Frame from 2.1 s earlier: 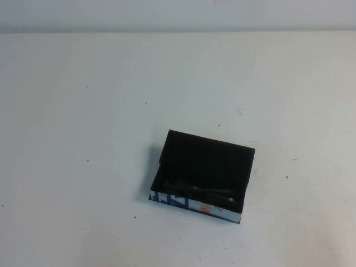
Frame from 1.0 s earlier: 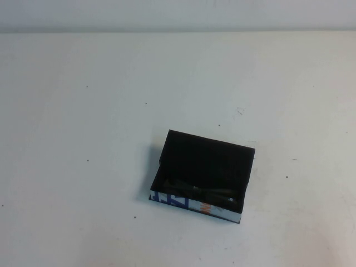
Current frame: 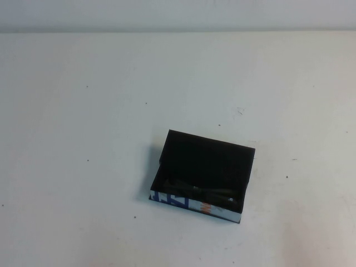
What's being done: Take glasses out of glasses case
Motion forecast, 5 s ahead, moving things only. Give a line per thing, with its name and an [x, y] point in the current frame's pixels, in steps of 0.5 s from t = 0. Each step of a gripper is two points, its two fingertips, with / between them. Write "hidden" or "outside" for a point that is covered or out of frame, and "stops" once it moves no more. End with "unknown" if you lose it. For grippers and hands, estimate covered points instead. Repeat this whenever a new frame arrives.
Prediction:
black-framed sunglasses: [199, 192] [199, 192] [199, 194] [201, 200] [201, 200] [201, 200] [201, 200] [203, 194] [206, 183] [210, 170] [210, 164]
robot's right gripper: outside outside [291, 167]/[291, 167] [216, 185]/[218, 177] [197, 201]/[200, 184] [198, 196]/[201, 180] [197, 195]/[201, 179] [197, 201]/[201, 185] [200, 193]/[201, 191] [213, 168]/[213, 166] [208, 159]/[209, 157]

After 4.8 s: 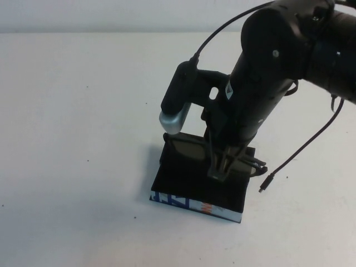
black-framed sunglasses: [214, 156] [204, 177] [199, 254] [198, 250] [197, 247] [189, 241] stops
robot's right gripper: [215, 157]/[215, 155] [204, 176]/[204, 174] [198, 255]/[198, 253] [195, 263]/[195, 261] outside/[202, 250] [199, 264]/[207, 237] [220, 212]/[221, 211] [295, 204]/[296, 203] outside outside outside

